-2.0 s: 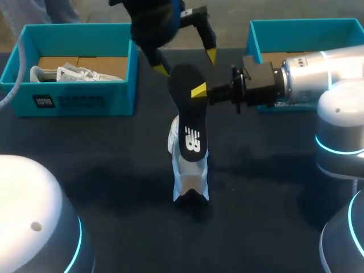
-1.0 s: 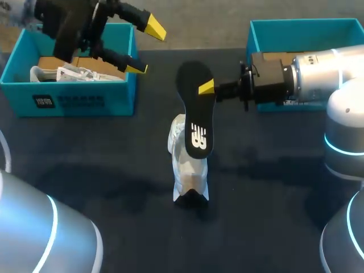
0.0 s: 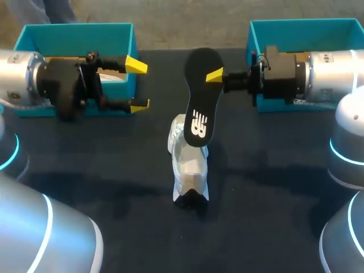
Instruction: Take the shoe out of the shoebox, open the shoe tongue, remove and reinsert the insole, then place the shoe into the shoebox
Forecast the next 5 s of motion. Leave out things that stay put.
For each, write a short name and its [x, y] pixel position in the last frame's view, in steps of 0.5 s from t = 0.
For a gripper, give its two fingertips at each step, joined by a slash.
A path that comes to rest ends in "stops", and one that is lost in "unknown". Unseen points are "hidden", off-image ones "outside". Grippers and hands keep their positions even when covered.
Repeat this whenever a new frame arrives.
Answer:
black insole: [202, 95] [195, 97] [188, 98] [185, 99] [182, 99] [181, 99] [181, 101] [181, 102] [179, 113] [177, 123] [176, 124]
robot's left gripper: [146, 71]/[148, 102] [165, 76]/[168, 106] [178, 74]/[182, 102] [185, 81]/[189, 106] [189, 89]/[192, 105] [191, 93]/[193, 104] [192, 98]/[192, 102] [193, 100]/[193, 102] [189, 109]/[189, 111] [186, 117]/[186, 120] [185, 118]/[185, 121]
robot's right gripper: [207, 80]/[207, 81] [199, 80]/[199, 81] [191, 82]/[191, 84] [188, 82]/[188, 84] [185, 83]/[185, 84] [185, 84]/[185, 85] [185, 84]/[185, 85] [188, 82]/[188, 86] [202, 71]/[209, 90] [210, 78]/[220, 85] [210, 78]/[220, 85]

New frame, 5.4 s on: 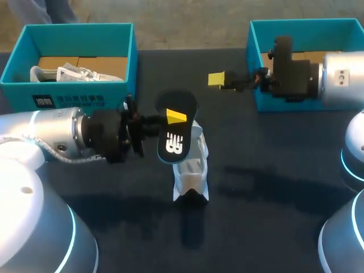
black insole: [176, 125] [167, 122] [159, 121] [160, 126] [163, 133] [166, 144] [167, 151] [171, 158] [173, 160] [175, 162] [173, 166]
robot's left gripper: [186, 119]/[186, 122] [175, 117]/[175, 119] [171, 118]/[171, 120] [172, 124]/[172, 127] [172, 131]/[172, 134] [175, 143]/[175, 145] [177, 148]/[177, 151] [182, 155]/[182, 157] [183, 158]/[183, 160] [185, 159]/[185, 161] [182, 164]/[182, 166]
robot's right gripper: [209, 81]/[219, 84] [209, 88]/[219, 76] [218, 90]/[220, 74] [222, 98]/[223, 77] [236, 120]/[231, 92] [233, 130]/[228, 103] [236, 139]/[229, 109] [231, 151]/[224, 121] [224, 162]/[216, 132] [218, 161]/[209, 132] [221, 163]/[214, 135]

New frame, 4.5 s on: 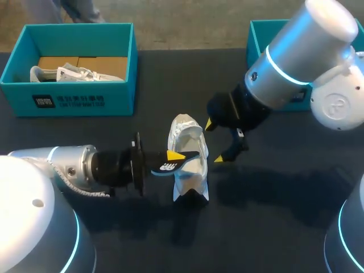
black insole: [175, 162] [173, 166] [178, 168] [182, 170] [183, 170] [186, 169] [189, 168] [189, 166] stops
robot's left gripper: [185, 159]/[185, 161] [182, 164]/[182, 166] [189, 165]/[189, 167] [191, 167]/[191, 169] [192, 168]/[193, 170] [196, 166]/[196, 169] [198, 166]/[198, 168] [196, 166]/[196, 168] [196, 162]/[196, 164] [196, 161]/[196, 164] [194, 166]/[194, 168]
robot's right gripper: [218, 161]/[209, 132] [221, 163]/[214, 135] [226, 164]/[219, 136] stops

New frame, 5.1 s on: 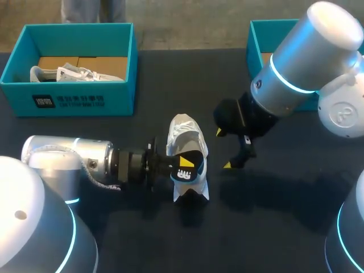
black insole: [187, 165] [187, 163] [188, 160] [188, 159] [188, 157] [188, 155] [189, 159] [189, 157] stops
robot's left gripper: [193, 167]/[193, 169] [193, 165]/[193, 167] [194, 163]/[194, 165] [194, 162]/[194, 163] [196, 155]/[195, 165] [196, 153]/[195, 163] [190, 158]/[189, 168] [190, 165]/[189, 167] [189, 162]/[189, 164] [189, 162]/[189, 164] [190, 159]/[189, 164]

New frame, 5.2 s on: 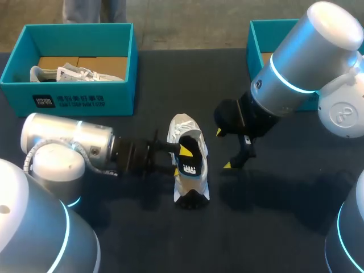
robot's left gripper: [191, 156]/[188, 169] [190, 164]/[189, 166] [190, 160]/[189, 162] [193, 155]/[190, 166] [193, 166]/[192, 167] [191, 163]/[191, 165] [189, 160]/[189, 162] [194, 157]/[190, 167] [191, 164]/[191, 166] [189, 161]/[188, 163] [192, 154]/[188, 164]

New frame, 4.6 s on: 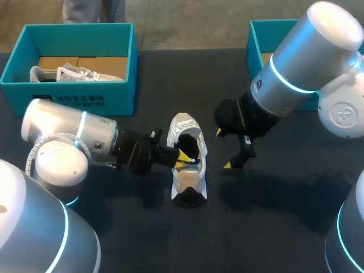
robot's left gripper: [189, 161]/[188, 162] [192, 151]/[187, 165] [190, 149]/[185, 163] [189, 147]/[181, 167] [180, 149]/[177, 154] [170, 147]/[170, 147] [171, 141]/[170, 142] [169, 143]/[168, 144] [165, 135]/[165, 135] [179, 129]/[178, 129] [179, 133]/[178, 133]
robot's right gripper: [227, 167]/[221, 138] [227, 167]/[221, 138] [227, 167]/[221, 138] [227, 167]/[221, 138] [227, 167]/[221, 138] [232, 163]/[225, 135] [249, 140]/[244, 111] [276, 121]/[267, 92] stops

